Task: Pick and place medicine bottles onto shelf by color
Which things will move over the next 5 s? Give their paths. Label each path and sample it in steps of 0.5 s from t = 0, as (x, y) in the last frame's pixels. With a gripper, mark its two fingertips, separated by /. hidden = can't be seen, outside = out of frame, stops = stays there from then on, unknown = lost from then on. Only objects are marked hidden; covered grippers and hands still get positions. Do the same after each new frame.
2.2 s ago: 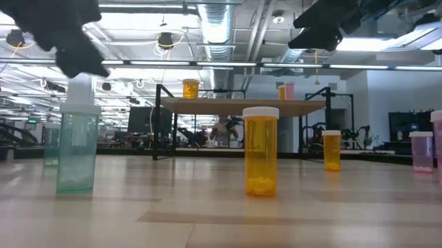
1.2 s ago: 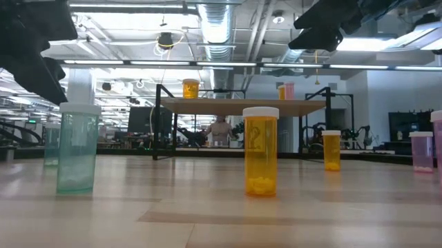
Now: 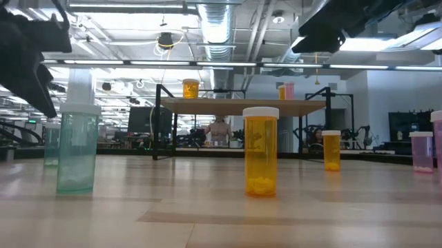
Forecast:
robot's left gripper: (54, 117)/(47, 113) (62, 119)/(56, 116) (68, 115)/(64, 111) (72, 113)/(69, 108) (73, 113)/(70, 108) (65, 125)/(63, 123) (68, 127)/(63, 124) (65, 124)/(62, 123) (67, 116)/(61, 112) (63, 127)/(56, 130) (59, 141)/(51, 144)
robot's right gripper: (300, 33)/(294, 52) (299, 32)/(293, 51) (296, 26)/(291, 47) (294, 21)/(288, 42) (293, 18)/(287, 40) stops

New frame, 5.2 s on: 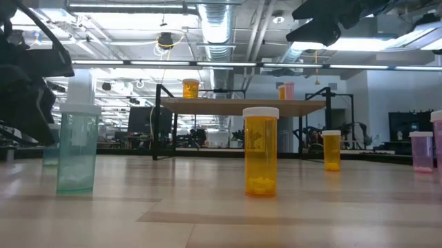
green pill bottle: (51, 145) (86, 106) (121, 68) (150, 70) (177, 82) (188, 87) stops
robot's left gripper: (59, 143)/(52, 145) (59, 142)/(56, 143) (113, 71)/(114, 68) (169, 40)/(171, 37) (191, 78)/(193, 76) (187, 84)/(190, 82) (186, 84)/(191, 82) (170, 51)/(174, 47) (147, 46)/(147, 35) (123, 59)/(115, 42) (89, 57)/(79, 38)
robot's right gripper: (293, 17)/(288, 40) (293, 17)/(288, 40) (293, 17)/(288, 40) (293, 17)/(288, 40) (295, 18)/(289, 41) (301, 18)/(293, 42) (301, 18)/(293, 42) (301, 18)/(293, 42) (300, 15)/(292, 40) (281, 1)/(276, 26) (272, 22)/(268, 42)

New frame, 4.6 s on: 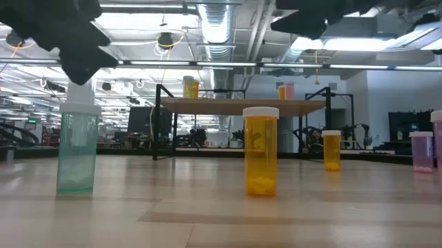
robot's left gripper: (116, 62)/(108, 44) (79, 61)/(66, 41) outside outside outside outside outside outside outside outside outside
robot's right gripper: (277, 8)/(272, 30) (273, 17)/(269, 39) outside/(269, 23) outside/(270, 1) outside outside outside outside outside outside outside

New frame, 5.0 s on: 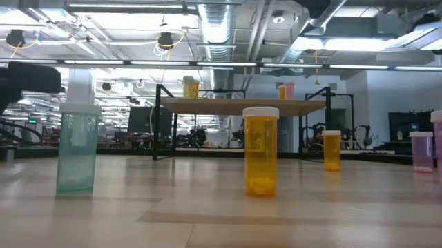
orange pill bottle: hidden hidden hidden (63, 34) (118, 28) (173, 23) (186, 29) (189, 37) (192, 42) (194, 45) (198, 37)
robot's left gripper: outside outside (3, 109)/outside outside (175, 4)/outside (186, 13)/(188, 4) (190, 25)/(192, 18) (190, 31)/(193, 24) (198, 29)/(201, 23) (195, 46)/(199, 41) (199, 33)/(203, 29)

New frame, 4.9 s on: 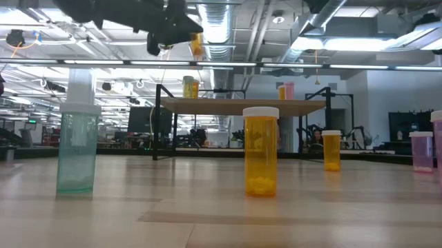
orange pill bottle: (196, 41) (206, 20) hidden hidden hidden hidden hidden hidden hidden (184, 2) (210, 20)
robot's left gripper: (197, 36)/(201, 32) (209, 15)/(212, 9) outside outside outside outside outside outside outside outside outside
robot's right gripper: outside outside outside/(262, 12) outside outside outside outside outside outside outside/(173, 5) (207, 15)/(209, 23)

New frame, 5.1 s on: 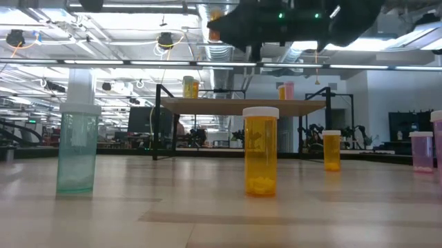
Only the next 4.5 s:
orange pill bottle: (216, 25) (224, 45) (233, 61) (230, 66) (218, 82) (220, 92) hidden hidden hidden hidden
robot's right gripper: (209, 25)/(211, 32) (216, 51)/(219, 56) (225, 63)/(229, 68) (227, 57)/(232, 61) (209, 80)/(215, 83) (213, 97)/(219, 99) (209, 96)/(222, 100) (208, 96)/(221, 100) (217, 59)/(229, 63) (217, 63)/(225, 69)

